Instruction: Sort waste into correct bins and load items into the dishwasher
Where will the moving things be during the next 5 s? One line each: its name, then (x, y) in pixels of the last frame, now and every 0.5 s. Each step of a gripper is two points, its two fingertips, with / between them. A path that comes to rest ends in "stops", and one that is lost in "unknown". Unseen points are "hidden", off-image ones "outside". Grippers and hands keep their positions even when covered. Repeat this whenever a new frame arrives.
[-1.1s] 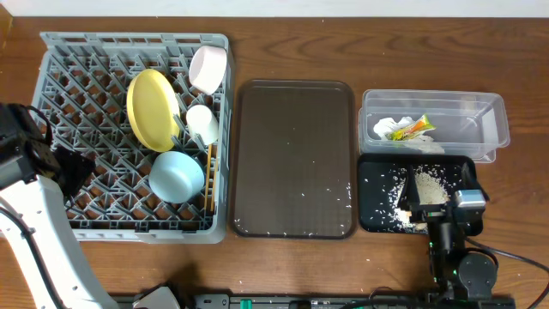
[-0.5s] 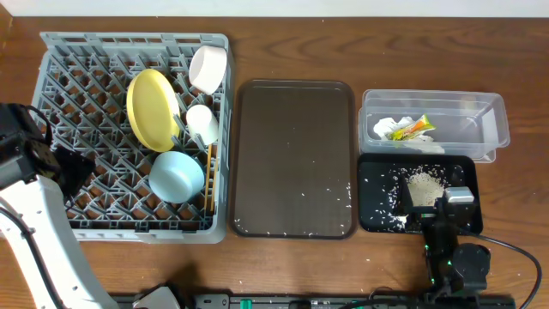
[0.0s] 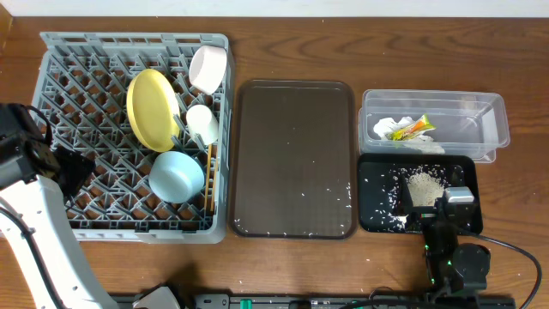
robot's left gripper: (40, 204)/(72, 160) (40, 203)/(72, 160) (56, 190)/(92, 150) (88, 180)/(138, 147) (82, 228)/(132, 196) (110, 153)/(150, 138) (132, 159)/(169, 154) (159, 170)/(202, 168) stops

